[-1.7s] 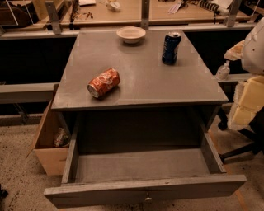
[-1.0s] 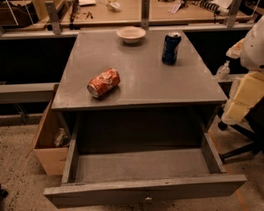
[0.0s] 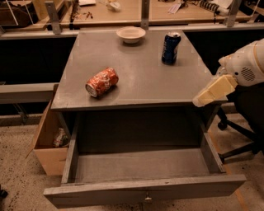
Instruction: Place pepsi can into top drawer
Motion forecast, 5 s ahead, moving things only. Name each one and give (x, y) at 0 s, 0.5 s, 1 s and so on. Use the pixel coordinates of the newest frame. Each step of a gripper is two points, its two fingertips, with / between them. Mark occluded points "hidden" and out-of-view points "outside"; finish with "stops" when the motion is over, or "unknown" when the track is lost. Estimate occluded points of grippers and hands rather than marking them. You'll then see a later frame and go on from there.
blue pepsi can: (171, 49) (171, 49) (171, 49) (171, 49) (171, 49) (171, 49) (171, 49) (171, 49) (171, 49) (173, 48) (177, 52)
robot gripper with yellow fingers: (196, 104)/(195, 100) (192, 95)/(192, 91) (188, 82)/(188, 79) (182, 68)/(183, 66) (174, 62)/(176, 60) (165, 60)/(167, 58) (159, 57)/(161, 55) (156, 53)/(161, 49) (157, 48)/(170, 40) (162, 45)/(171, 40) (166, 49)/(173, 44)

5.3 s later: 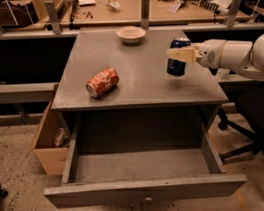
blue pepsi can: (178, 57) (177, 57) (174, 59) (167, 74) (159, 89) (151, 103) (139, 118) (131, 126) (126, 132) (122, 137) (119, 143)
robot gripper with yellow fingers: (167, 54)/(174, 49) (166, 54)/(172, 49) (162, 55)/(168, 51) (155, 71)/(161, 64) (147, 87)/(153, 78) (139, 103)/(145, 91) (127, 120)/(134, 105) (121, 129)/(127, 112) (115, 137)/(122, 118) (111, 142)/(118, 123) (108, 148)/(114, 129)

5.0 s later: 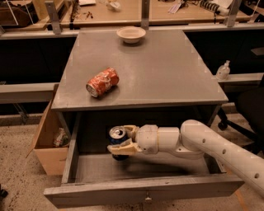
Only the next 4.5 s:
blue pepsi can: (119, 143) (117, 145) (116, 147) (114, 149) (114, 149) (117, 148) stops
robot gripper with yellow fingers: (108, 148)/(114, 129) (107, 150)/(112, 131) (105, 152)/(110, 133) (103, 154)/(108, 134) (103, 155)/(107, 134) (111, 169)/(120, 124) (117, 165)/(126, 125) (128, 156)/(134, 131) (140, 143)/(142, 136) (148, 133)/(149, 129)

